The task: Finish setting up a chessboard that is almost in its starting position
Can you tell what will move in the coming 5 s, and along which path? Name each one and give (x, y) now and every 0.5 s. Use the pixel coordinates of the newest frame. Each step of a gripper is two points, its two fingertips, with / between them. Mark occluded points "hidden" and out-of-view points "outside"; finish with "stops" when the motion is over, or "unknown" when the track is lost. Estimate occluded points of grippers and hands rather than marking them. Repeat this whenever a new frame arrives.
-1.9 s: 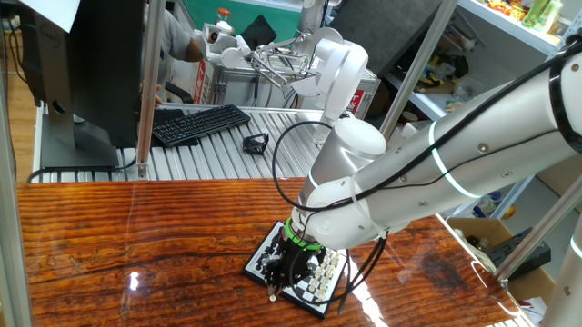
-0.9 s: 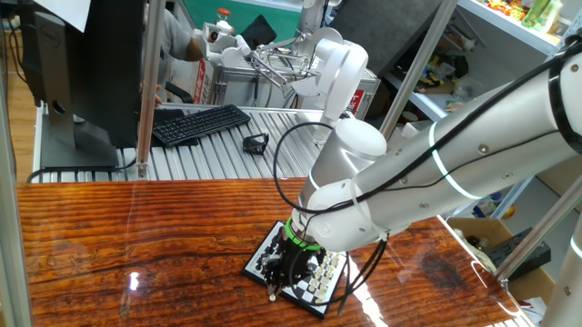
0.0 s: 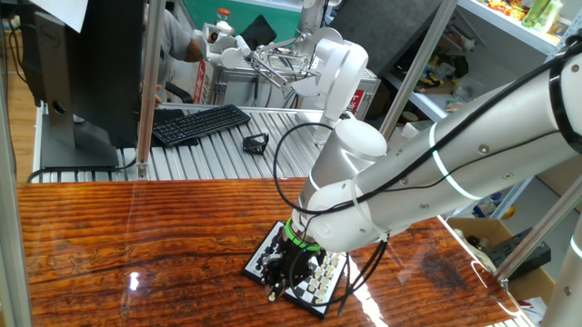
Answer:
white chess pawn: (272, 297) (272, 297) (272, 297) (272, 297) (272, 297) (272, 297) (272, 297) (274, 296) (276, 295) (282, 296) (287, 296)
gripper: (268, 293)/(275, 293) (267, 293)/(275, 294) (268, 294)/(276, 295) (268, 295)/(276, 296) (268, 296)/(276, 296) (271, 296)/(273, 296) (272, 295)/(274, 295) (274, 294)/(277, 294) (278, 294)/(280, 294) (282, 295)/(285, 295) (287, 295)/(289, 295)

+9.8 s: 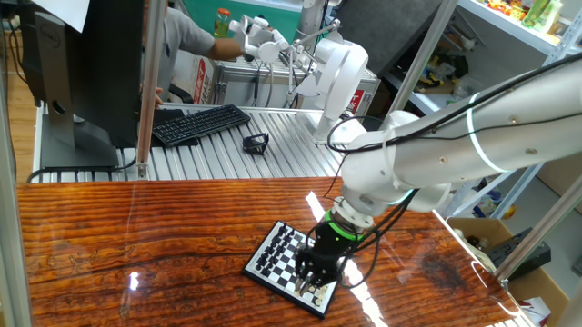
gripper: (297, 291)/(299, 292) (297, 290)/(299, 292) (297, 291)/(299, 292) (297, 291)/(298, 292) (297, 291)/(299, 292) (298, 291)/(300, 292) (297, 291)/(299, 292) (300, 292)/(301, 293) (303, 295)/(305, 296) (306, 297)/(307, 298) (308, 296)/(310, 298)

